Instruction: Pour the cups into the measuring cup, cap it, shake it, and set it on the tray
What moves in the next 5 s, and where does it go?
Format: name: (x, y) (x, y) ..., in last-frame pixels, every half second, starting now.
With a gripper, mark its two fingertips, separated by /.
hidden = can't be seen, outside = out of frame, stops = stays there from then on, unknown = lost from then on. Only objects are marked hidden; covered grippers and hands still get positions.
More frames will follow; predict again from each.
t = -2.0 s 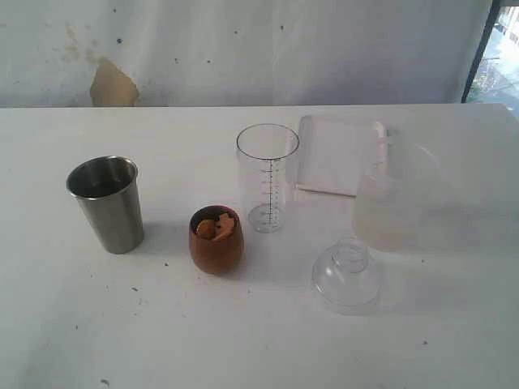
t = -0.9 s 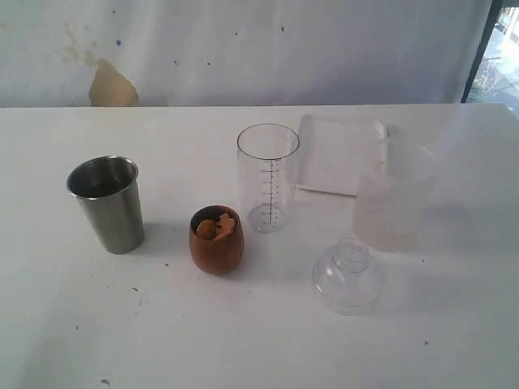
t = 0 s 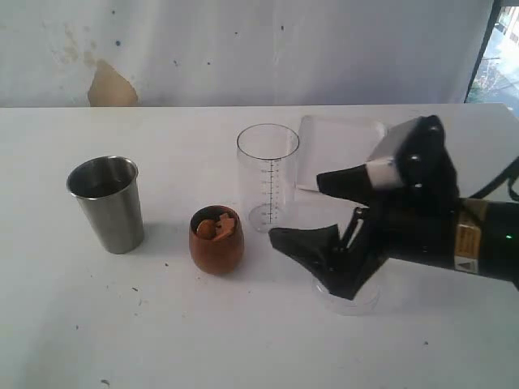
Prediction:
brown wooden cup: (216, 240) (216, 240) (216, 240) (216, 240) (216, 240) (216, 240) (215, 239) (213, 237) (212, 236) (211, 235) (208, 222)
clear measuring cup: (268, 177) (268, 177) (268, 177) (267, 177) (265, 173) (263, 170) (262, 166) stops
brown and gold pieces: (216, 229) (216, 229) (216, 229) (216, 229) (216, 229) (216, 229) (215, 229) (212, 227) (211, 226) (211, 225) (209, 213)
robot's right gripper: (271, 239)/(313, 187) (220, 249)/(265, 193) (210, 280)/(246, 224) (194, 266)/(234, 218) (195, 272)/(231, 220) (186, 268)/(222, 218) (180, 266)/(214, 217) (174, 258)/(210, 210) (175, 255)/(211, 209) (180, 248)/(207, 214) (172, 242)/(198, 206)

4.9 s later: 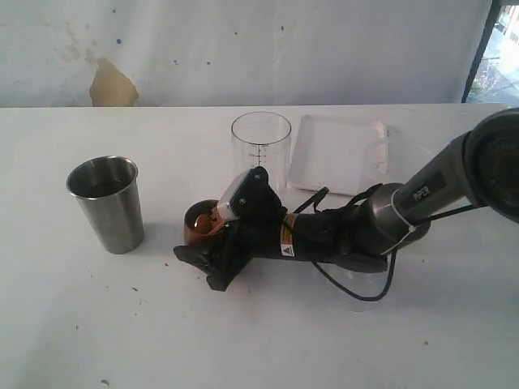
brown wooden cup: (211, 233) (197, 177) (240, 61) (278, 57) (288, 67) (286, 74) (291, 71) (291, 69) (283, 67) (281, 72) (280, 77)
brown and gold pieces: (211, 224) (200, 166) (246, 51) (276, 49) (280, 67) hidden hidden hidden hidden hidden hidden
robot's right gripper: (176, 250)/(201, 213) (160, 193)/(190, 157) (209, 78)/(250, 44) (270, 71)/(305, 37) (260, 90)/(283, 45) (263, 104)/(276, 53) (271, 88)/(287, 41) (272, 92)/(285, 45) (267, 89)/(273, 38) (268, 100)/(267, 49) (269, 103)/(263, 53)

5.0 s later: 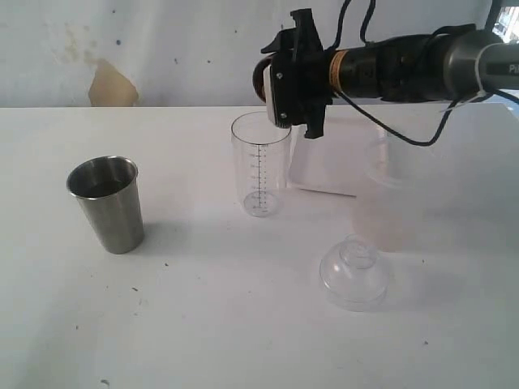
brown wooden cup: (280, 77) (272, 78) (272, 78) (270, 74) (265, 73) (261, 74) (263, 74) (264, 77) (248, 74) (250, 73) (258, 74)
brown and gold pieces: hidden (259, 151) (259, 191) (259, 199) stops
robot's right gripper: (269, 103)/(263, 53) (269, 103)/(256, 55) (272, 102)/(256, 56) (267, 94)/(248, 47) (272, 94)/(247, 51) (271, 94)/(242, 54) (276, 91)/(245, 54) (276, 88)/(239, 59) (258, 96)/(226, 58) (240, 78)/(218, 23) (288, 83)/(250, 51)

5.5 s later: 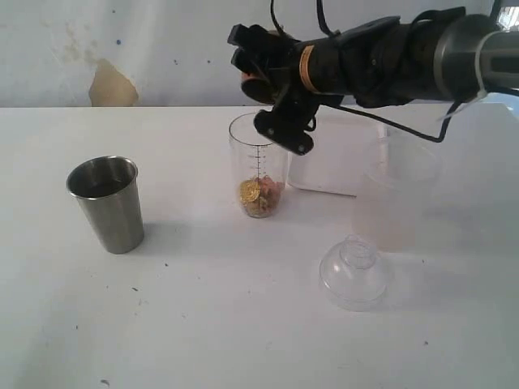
brown wooden cup: (265, 75) (236, 79) (208, 83) hidden hidden (459, 126) (455, 147) (453, 163) stops
robot's right gripper: (281, 80)/(239, 54) (241, 103)/(211, 58) (198, 109)/(174, 49) (281, 3)/outside (440, 20)/(491, 10) (423, 125)/(463, 119) (411, 155)/(448, 151) (409, 162)/(460, 157) (412, 143)/(465, 137) (435, 70)/(498, 60) outside

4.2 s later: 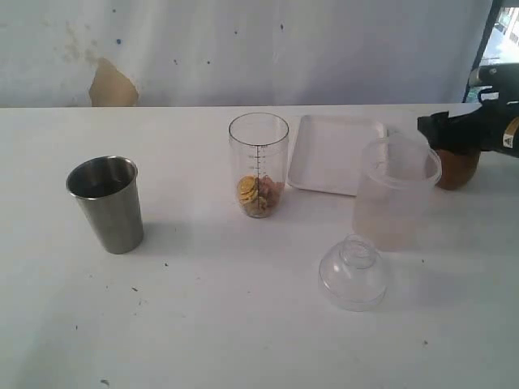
robot's right gripper: (418, 123)/(474, 117) (450, 23)/outside outside outside outside outside outside outside outside outside outside

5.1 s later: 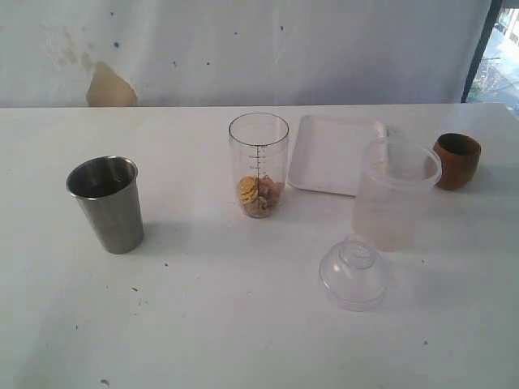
robot's left gripper: outside outside outside outside outside/(23, 186) (15, 210)/(83, 236) (43, 219)/(104, 250) (76, 207)/(127, 238) (100, 188)/(145, 220) (105, 182)/(149, 211) (106, 182)/(149, 210)

